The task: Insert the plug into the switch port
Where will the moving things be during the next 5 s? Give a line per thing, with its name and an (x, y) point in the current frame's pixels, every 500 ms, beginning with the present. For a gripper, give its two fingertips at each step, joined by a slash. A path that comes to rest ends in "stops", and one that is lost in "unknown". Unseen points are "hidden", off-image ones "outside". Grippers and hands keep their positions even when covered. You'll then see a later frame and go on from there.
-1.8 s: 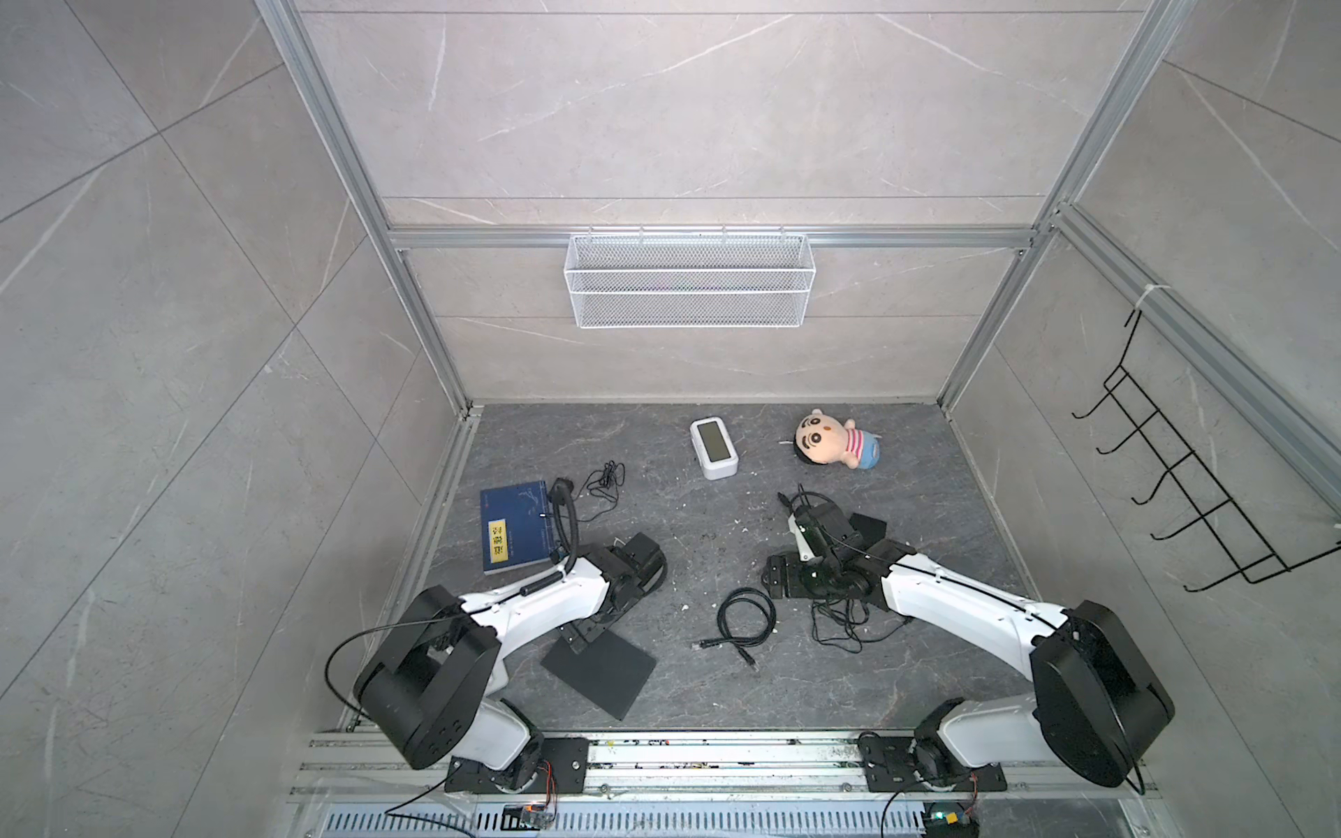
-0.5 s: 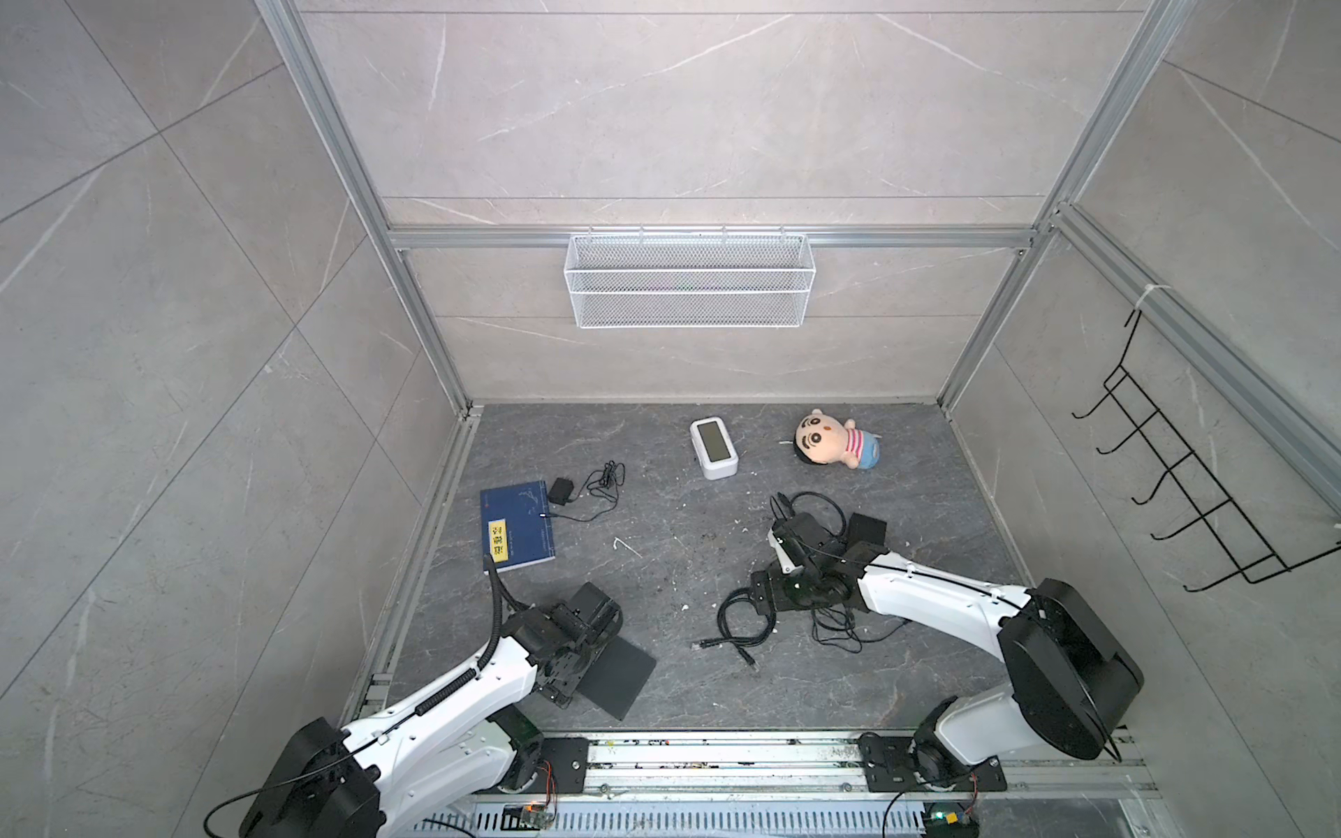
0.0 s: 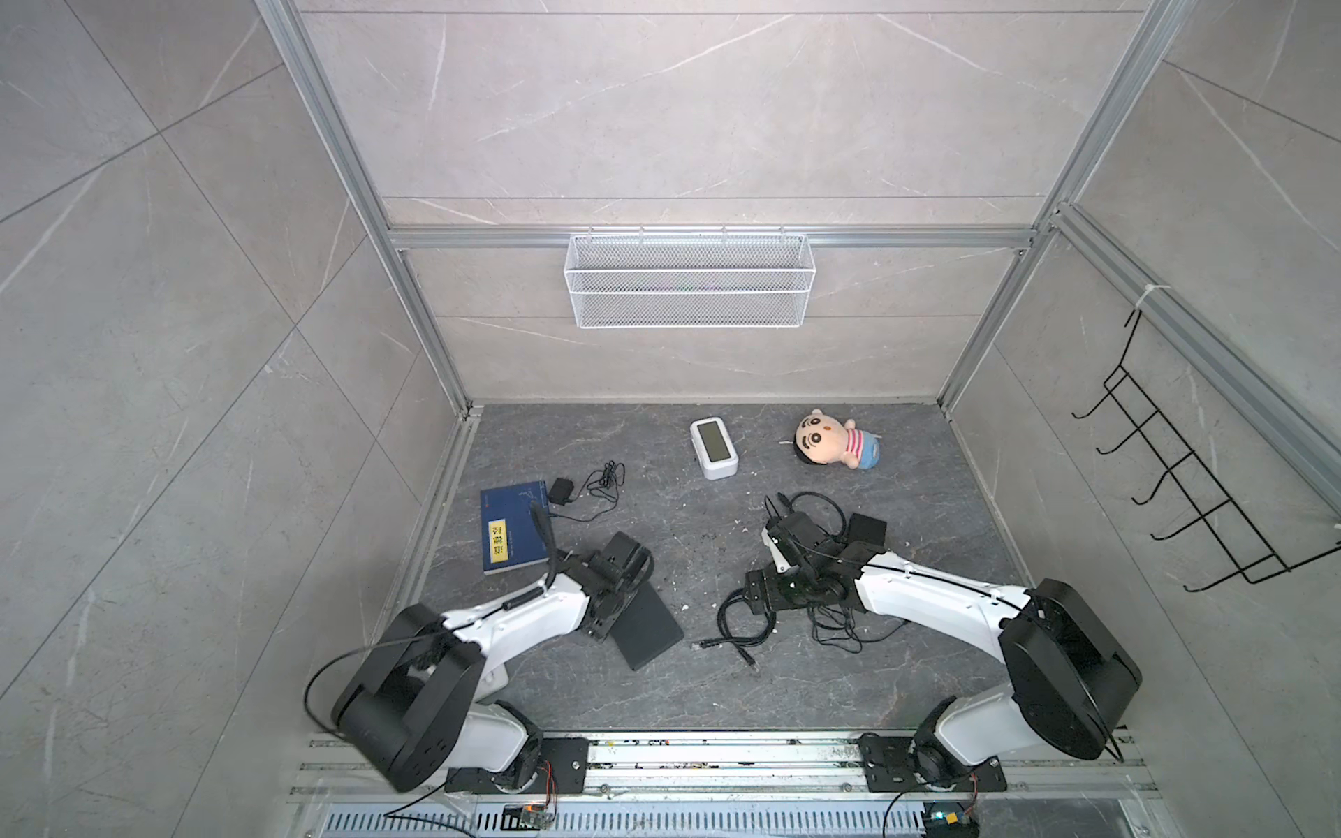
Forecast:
flat dark gray network switch: (637, 620) (670, 597) (670, 601) (662, 597) stops
black plug with thin cable: (603, 488) hidden (603, 488) (603, 488) (603, 488) (603, 488) (603, 488) (616, 494) (652, 502) hidden hidden
left gripper: (589, 633)/(603, 637) (631, 553)/(645, 545) (635, 576)/(643, 564) (645, 578)/(656, 566) (601, 529)/(615, 518) (592, 510)/(606, 500) (594, 506)/(606, 497) (606, 511)/(619, 501) (646, 514)/(659, 506) (692, 531)/(702, 525) (708, 544)/(716, 537)
right gripper: (748, 601)/(748, 580) (742, 608)/(742, 587) (704, 612)/(706, 593) (677, 608)/(681, 589) (683, 592)/(686, 575) (688, 592)/(690, 575) (689, 598)/(691, 581) (695, 593)/(697, 577) (712, 577)/(714, 561) (734, 563)/(737, 551) (728, 541)/(730, 528)

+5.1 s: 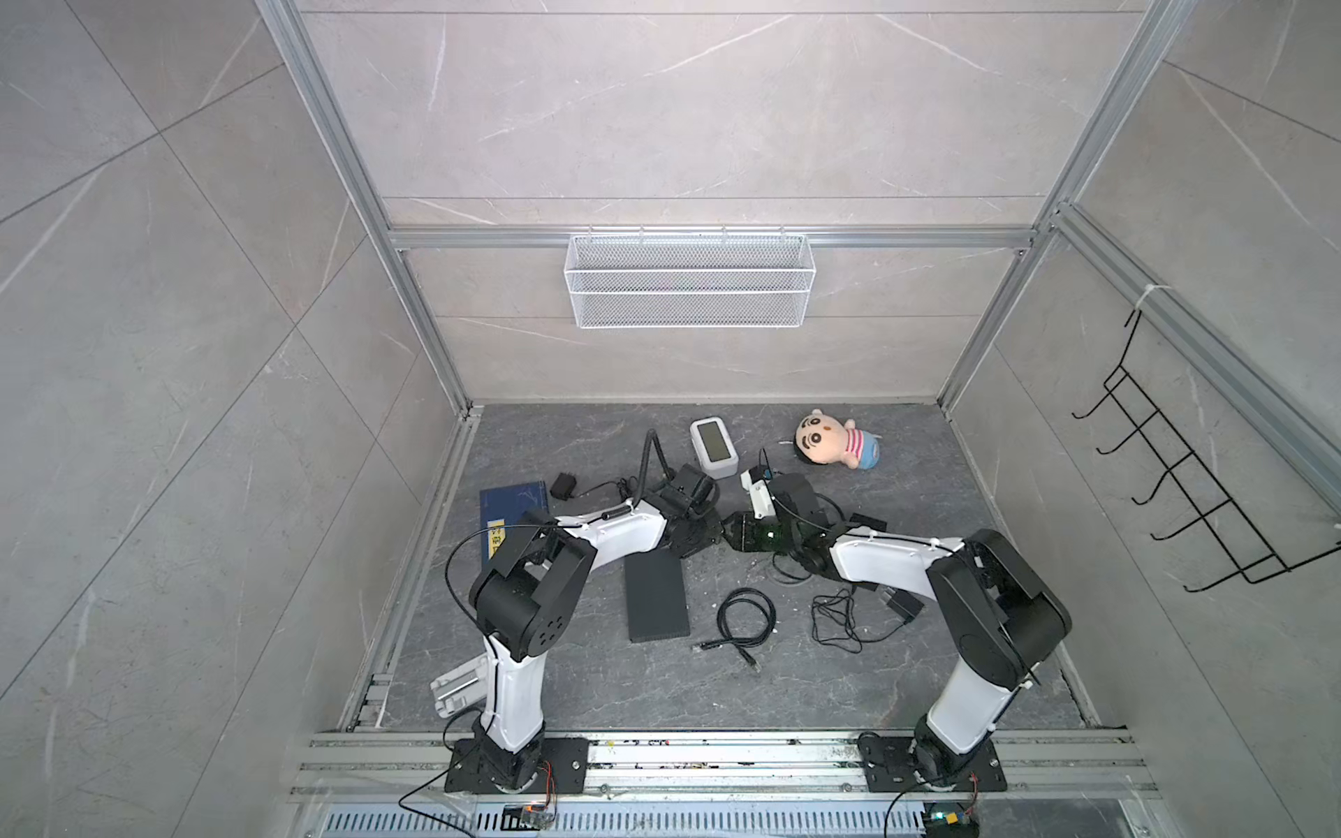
left gripper: (708, 545)/(717, 538) (708, 545)/(717, 538) (699, 557)/(706, 549) (698, 561)/(704, 554) (696, 565)/(702, 559) (691, 568)/(697, 561) stops

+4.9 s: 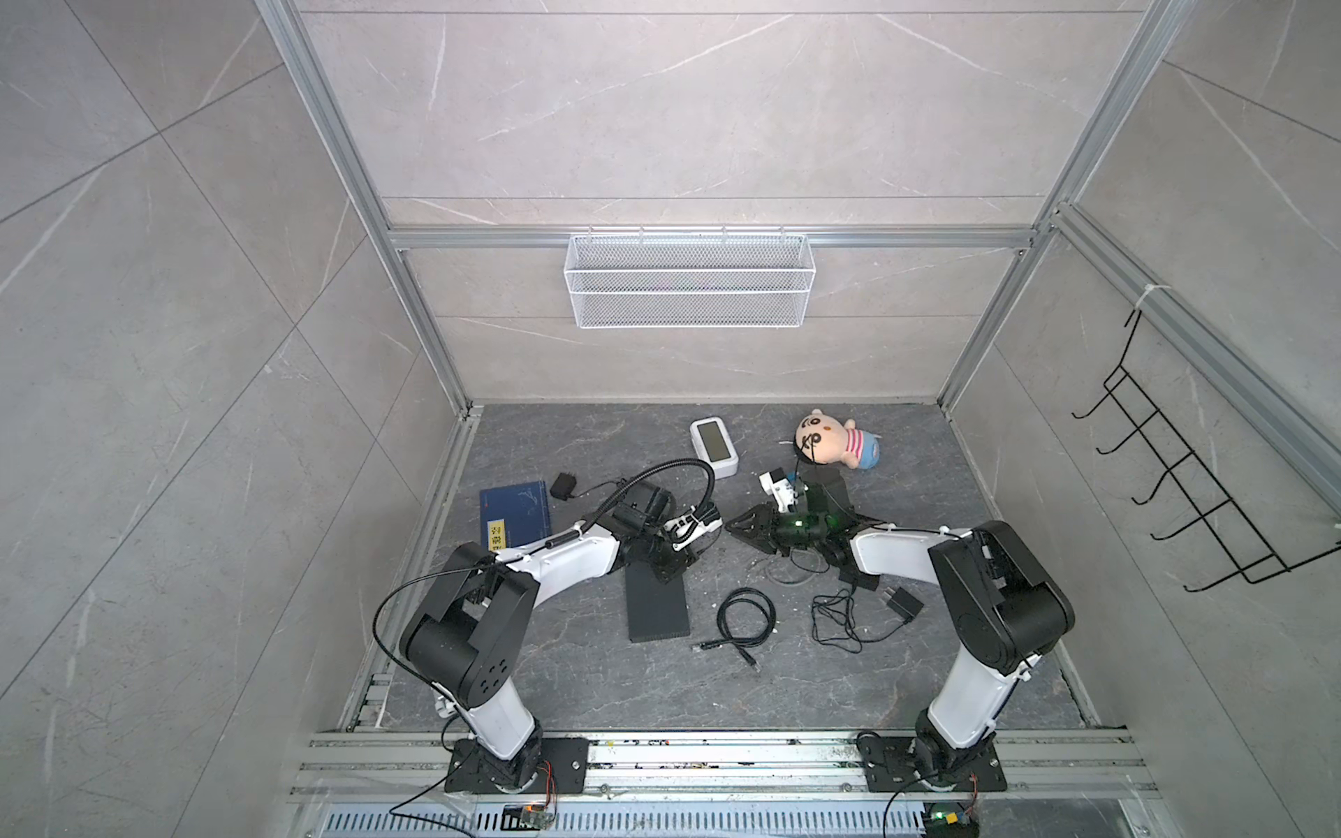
black plug with thin cable: (723, 526) (705, 534) (694, 540) (692, 541) (690, 542) (689, 543) (689, 543) (687, 544) (686, 550) (680, 551) (671, 548)
left gripper: (685, 568)/(691, 561) (681, 553)/(689, 547) (679, 549)/(687, 543) (677, 551)/(686, 545) (677, 551)/(685, 545) (677, 551)/(685, 545) (676, 551)/(684, 545) (665, 554)/(673, 545) (640, 568)/(644, 548) (632, 580)/(634, 554) (637, 589)/(639, 561)
right gripper: (725, 528)/(727, 522) (725, 559)/(728, 547) (714, 559)/(718, 545) (696, 544)/(701, 531) (690, 545)/(695, 533) (687, 547)/(691, 536) (687, 547)/(691, 537) (686, 550)/(690, 541) (691, 563)/(692, 555) stops

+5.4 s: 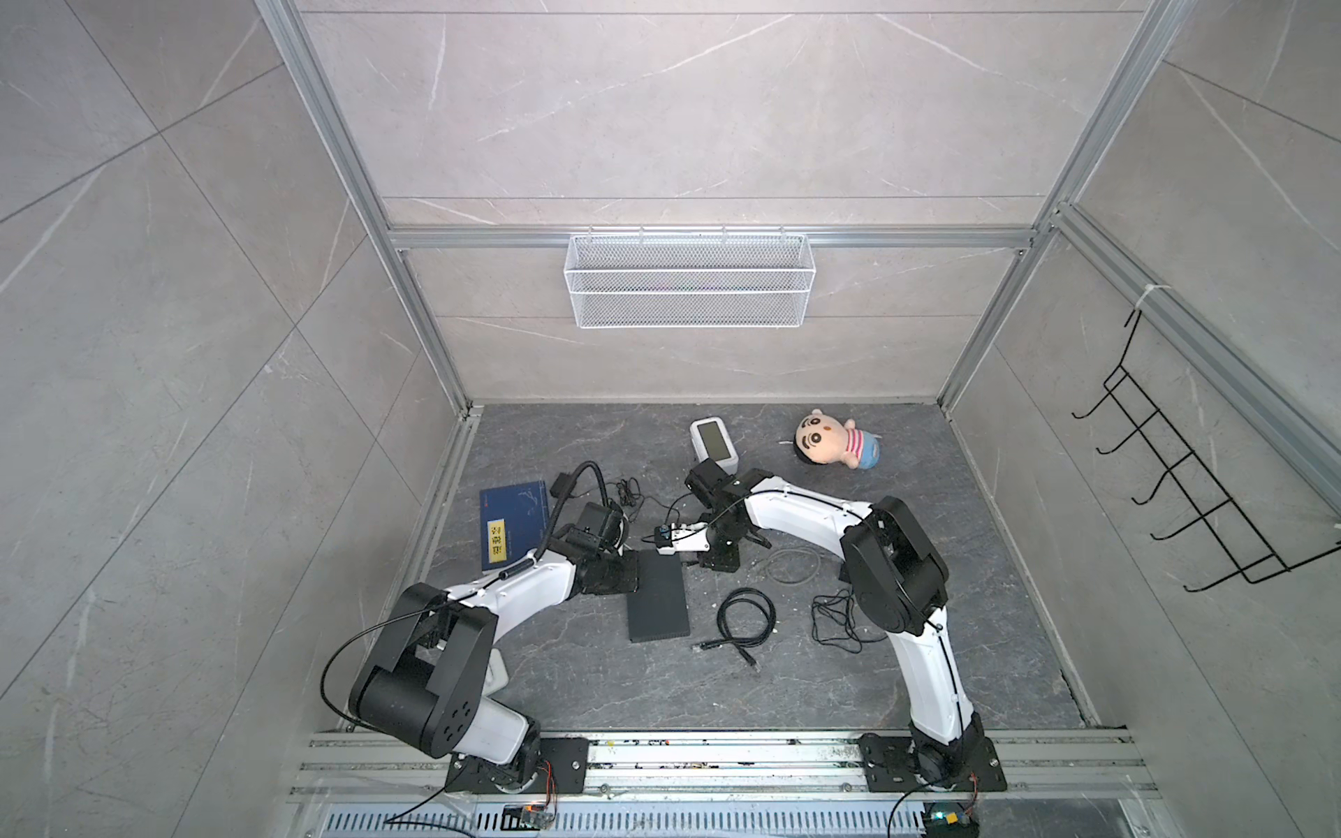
left gripper: (637, 589)/(639, 561) (637, 589)/(639, 561) (637, 589)/(639, 561) (637, 589)/(639, 561) (637, 589)/(639, 561) (637, 589)/(639, 561) (636, 590)/(639, 563) (659, 577)/(664, 554) (677, 567)/(682, 548) (685, 560)/(689, 546) (688, 555)/(691, 545)

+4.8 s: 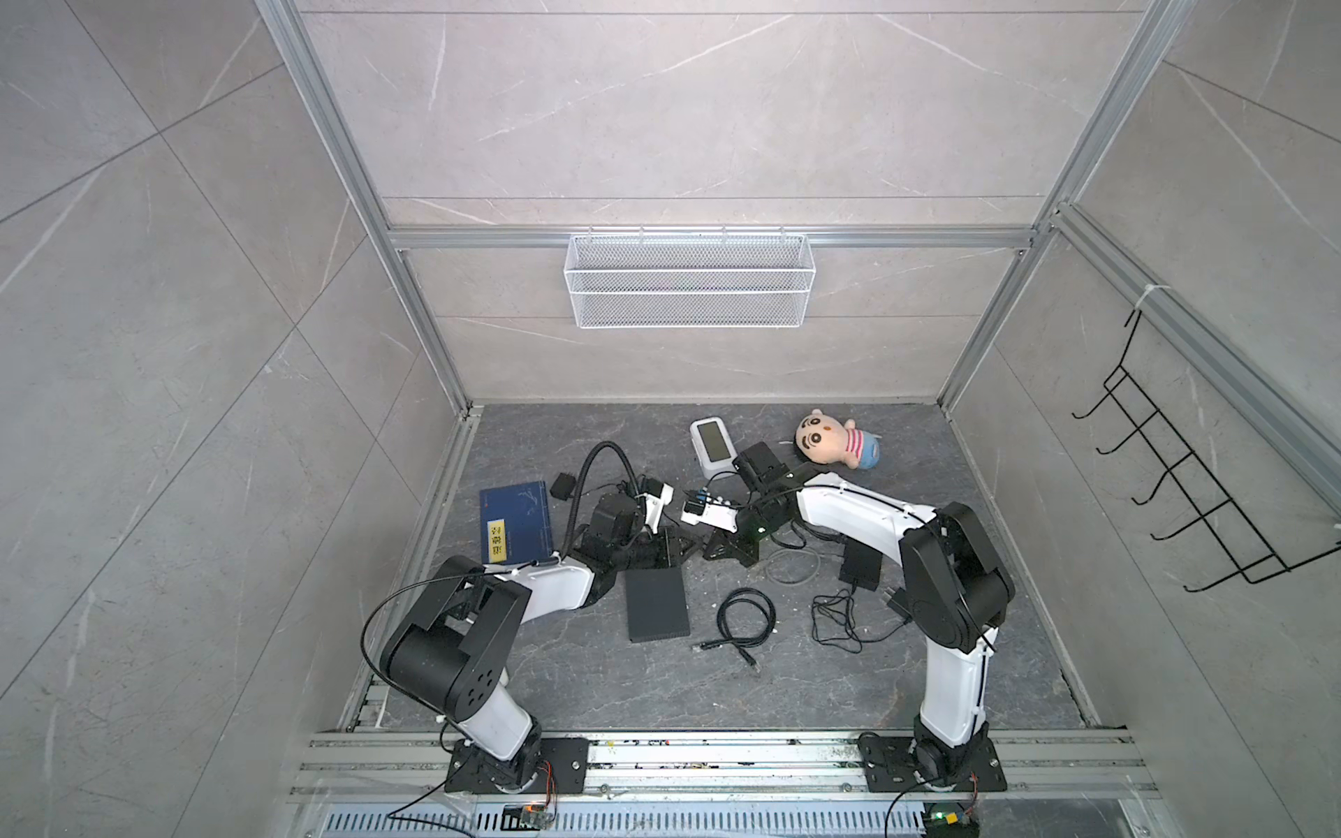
left gripper: (687, 555)/(691, 545) (689, 555)/(691, 545) (689, 555)/(691, 545) (685, 553)/(687, 543) (683, 551)/(685, 541) (681, 551)/(683, 541) (681, 551)/(683, 541) (679, 551)/(681, 541) (658, 565)/(658, 549) (637, 580)/(636, 557) (626, 589)/(625, 561)

